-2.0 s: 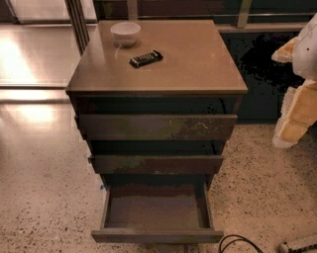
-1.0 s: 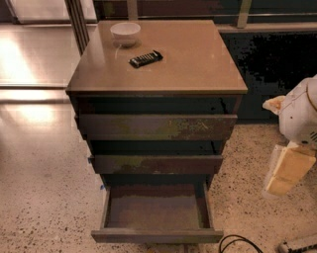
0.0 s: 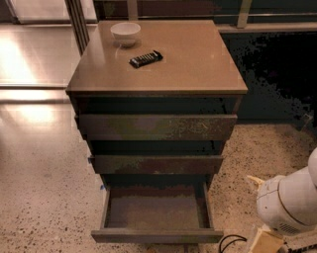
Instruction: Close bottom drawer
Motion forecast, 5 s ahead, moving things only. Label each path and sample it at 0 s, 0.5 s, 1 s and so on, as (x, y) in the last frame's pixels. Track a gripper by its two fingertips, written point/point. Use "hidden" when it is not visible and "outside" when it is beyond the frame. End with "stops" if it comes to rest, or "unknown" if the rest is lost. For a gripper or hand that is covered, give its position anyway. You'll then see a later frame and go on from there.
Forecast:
robot gripper with yellow fingers: (247, 177)/(245, 251) (225, 176)/(227, 251) (213, 181)/(217, 251) (209, 186)/(212, 251) (209, 188)/(208, 251) (204, 191)/(204, 251) (195, 193)/(195, 251) (194, 198)/(193, 251) (192, 202)/(191, 251) (191, 208)/(190, 250) (189, 216)/(189, 243)

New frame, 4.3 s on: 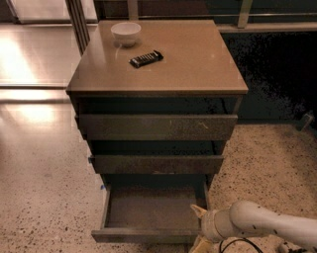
robot gripper with yellow fingers: (191, 206)/(190, 251) (190, 214)/(189, 245) (189, 221)/(188, 237) (187, 228)/(187, 233) (185, 231)/(185, 236) (182, 235)/(182, 239) (177, 239)/(177, 243) (177, 238)/(177, 242) (176, 235)/(176, 240) (178, 232)/(178, 236) (179, 228)/(179, 232)

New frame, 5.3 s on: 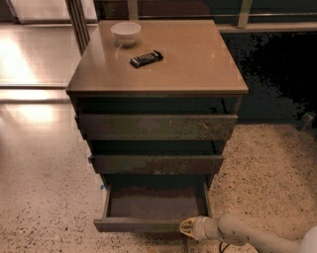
gray bottom drawer: (158, 206) (158, 205) (158, 203) (158, 201) (158, 200) (158, 198) (158, 196) (157, 194) (157, 192) (158, 188) (158, 187)
robot gripper with yellow fingers: (180, 225)/(180, 229) (180, 225)/(180, 229) (181, 222)/(181, 226) (182, 218)/(182, 222) (183, 214)/(183, 218) (183, 211)/(183, 215) (183, 209)/(183, 213) (182, 206)/(182, 210) (180, 201)/(180, 205) (180, 195)/(180, 199) (182, 190)/(182, 194)

